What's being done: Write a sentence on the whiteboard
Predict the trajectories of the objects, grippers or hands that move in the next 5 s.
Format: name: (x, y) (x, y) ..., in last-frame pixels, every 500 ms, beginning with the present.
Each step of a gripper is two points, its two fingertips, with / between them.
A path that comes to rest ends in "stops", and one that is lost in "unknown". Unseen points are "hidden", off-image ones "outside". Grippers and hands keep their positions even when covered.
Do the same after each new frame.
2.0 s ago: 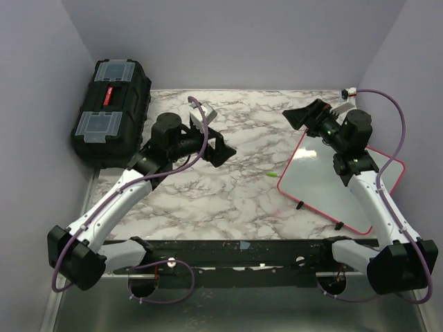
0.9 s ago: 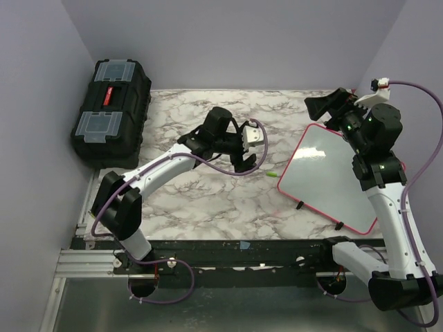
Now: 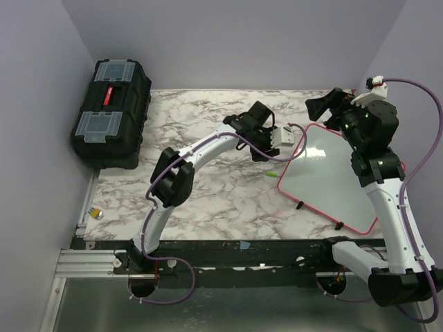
white marker pen: (287, 178) hidden hidden hidden hidden hidden hidden hidden hidden (233, 178) (230, 179)
green marker cap: (271, 174) hidden hidden hidden hidden hidden hidden hidden hidden (222, 190) (218, 192)
robot's left gripper: (267, 149)/(267, 161) (273, 161)/(273, 177) (270, 161)/(276, 181) (270, 168)/(278, 186) (273, 174)/(281, 191) (271, 179)/(275, 188) (269, 179)/(270, 182) (260, 183)/(260, 184) (234, 188)/(234, 189) (222, 192)/(223, 193) (216, 192)/(217, 193)
robot's right gripper: (309, 100)/(331, 107) (308, 100)/(331, 106) (306, 101)/(328, 107) (303, 102)/(324, 107) (299, 103)/(318, 108) (296, 102)/(315, 108) (295, 102)/(314, 107) (296, 101)/(315, 107) (322, 116)/(343, 132) (353, 132)/(372, 152) (393, 159)/(403, 186)

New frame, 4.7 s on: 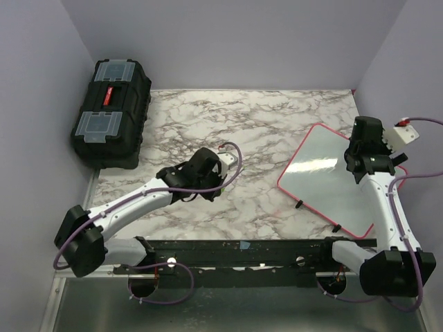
red-framed whiteboard: (341, 179) (341, 179) (341, 179) (337, 178) (329, 176) (318, 171) (303, 163) (293, 158) stops
white marker pen: (233, 178) (228, 180) (222, 182) (218, 183) (216, 182) (216, 182) (215, 181) (215, 180) (215, 180) (216, 181) (230, 177)
green marker cap: (222, 190) (216, 193) (209, 196) (205, 197) (203, 196) (202, 195) (202, 194) (201, 194) (201, 194) (203, 195) (214, 189)
robot's left gripper: (219, 192)/(220, 193) (214, 194)/(215, 194) (206, 200)/(207, 201) (202, 200)/(203, 201) (201, 198)/(202, 199) (201, 198)/(202, 199) (200, 197)/(201, 198) (199, 196)/(200, 197) (199, 196)/(200, 197) (200, 197)/(201, 198) (210, 191)/(211, 192)
robot's right gripper: (369, 140)/(385, 163) (403, 159)/(408, 186) (401, 164)/(402, 190) (394, 161)/(396, 186) (379, 163)/(382, 187) (366, 163)/(369, 186) (339, 159)/(342, 180) (320, 157)/(324, 178) (325, 158)/(332, 180) (332, 158)/(343, 179) (304, 143)/(312, 151)

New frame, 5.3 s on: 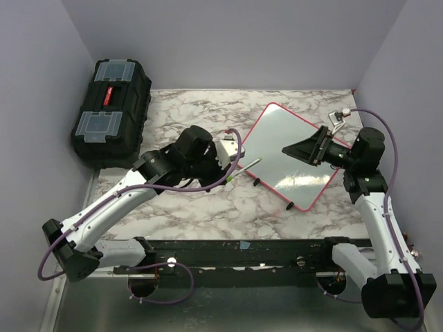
white marker pen: (246, 167) (256, 176) (258, 178) (257, 178) (257, 178) (255, 178) (253, 177) (251, 177) (248, 179) stops
green marker cap: (229, 178) (237, 182) (238, 184) (238, 184) (237, 185) (236, 185) (235, 185) (233, 186) (228, 187) (227, 186) hidden
robot's left gripper: (225, 180)/(226, 182) (235, 184)/(235, 186) (236, 187)/(236, 188) (234, 186)/(235, 188) (234, 186)/(234, 187) (233, 186)/(233, 188) (230, 188)/(231, 189) (229, 189)/(229, 190) (225, 179)/(230, 195) (225, 179)/(231, 199) (232, 190)/(232, 192)
robot's right gripper: (284, 149)/(288, 152) (265, 163)/(267, 162) (255, 175)/(257, 173) (251, 178)/(253, 178) (248, 182)/(250, 182) (245, 183)/(247, 183) (242, 184)/(243, 184) stops

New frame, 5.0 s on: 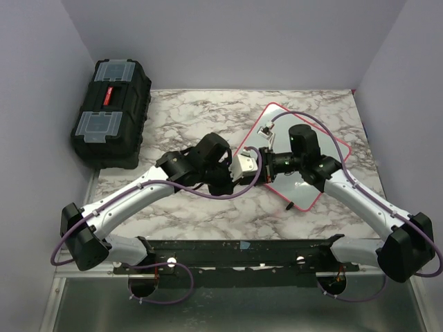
white marker pen: (247, 178) (247, 179) (248, 180) (251, 179) (262, 169) (270, 165) (275, 158) (276, 155) (303, 144) hidden hidden
robot's left gripper: (232, 190)/(233, 192) (231, 188)/(232, 190) (231, 187)/(231, 190) (231, 185)/(232, 187) (207, 192)/(209, 195) (203, 184)/(205, 186) (201, 186)/(203, 186) (188, 190)/(204, 190) (183, 168)/(207, 165) (202, 128)/(226, 131) (205, 132)/(226, 136)
robot's right gripper: (240, 183)/(241, 183) (241, 181)/(241, 181) (241, 182)/(242, 181) (243, 179)/(244, 179) (262, 166)/(262, 165) (266, 165)/(267, 165) (271, 156)/(273, 156) (271, 154)/(272, 154) (294, 139)/(295, 139) (346, 141)/(347, 142) (356, 162)/(358, 163)

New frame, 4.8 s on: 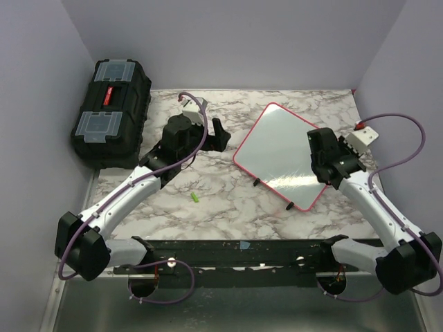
red-framed whiteboard: (291, 156) (289, 154) (286, 152) (280, 149) (268, 145) (253, 143) (247, 142) stops
robot's left gripper: (207, 130)/(229, 134) (198, 140)/(220, 145) (192, 146)/(213, 151) (192, 147)/(214, 154) (194, 148)/(215, 157) (193, 147)/(214, 156) (191, 145)/(212, 154) (183, 118)/(206, 126) (200, 96)/(216, 106) (204, 89)/(216, 99) (204, 92)/(215, 102)
robot's right gripper: (355, 154)/(356, 156) (346, 170)/(347, 171) (337, 169)/(338, 171) (327, 162)/(328, 164) (315, 156)/(316, 157) (301, 154)/(302, 155) (300, 153)/(302, 154) (317, 144)/(319, 145) (310, 138)/(311, 138) (299, 140)/(300, 140) (291, 142)/(293, 142)

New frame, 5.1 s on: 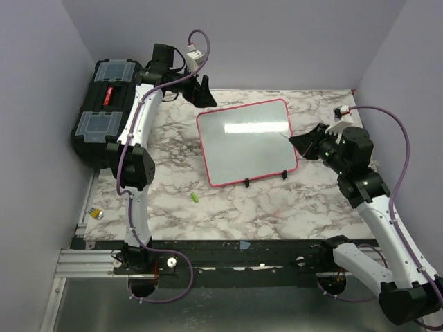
white marker pen: (295, 141) (291, 138) (289, 140) (288, 140) (287, 140) (287, 140) (287, 140) (288, 140) (288, 140) (288, 140) (283, 144)
robot's left gripper: (204, 93)/(215, 103) (208, 101)/(217, 108) (211, 104)/(219, 109) (216, 113)/(221, 116) (219, 118)/(222, 120) (223, 117)/(226, 120) (223, 118)/(226, 122) (222, 114)/(229, 122) (222, 118)/(227, 124) (224, 123)/(225, 124) (224, 123)/(226, 125)
robot's right gripper: (292, 138)/(293, 138) (288, 136)/(290, 136) (286, 137)/(288, 137) (284, 138)/(285, 138) (284, 138)/(285, 138) (284, 138)/(285, 138) (284, 138)/(285, 138) (285, 138)/(286, 139) (285, 138)/(286, 139) (285, 139)/(286, 139) (281, 143)/(282, 143)

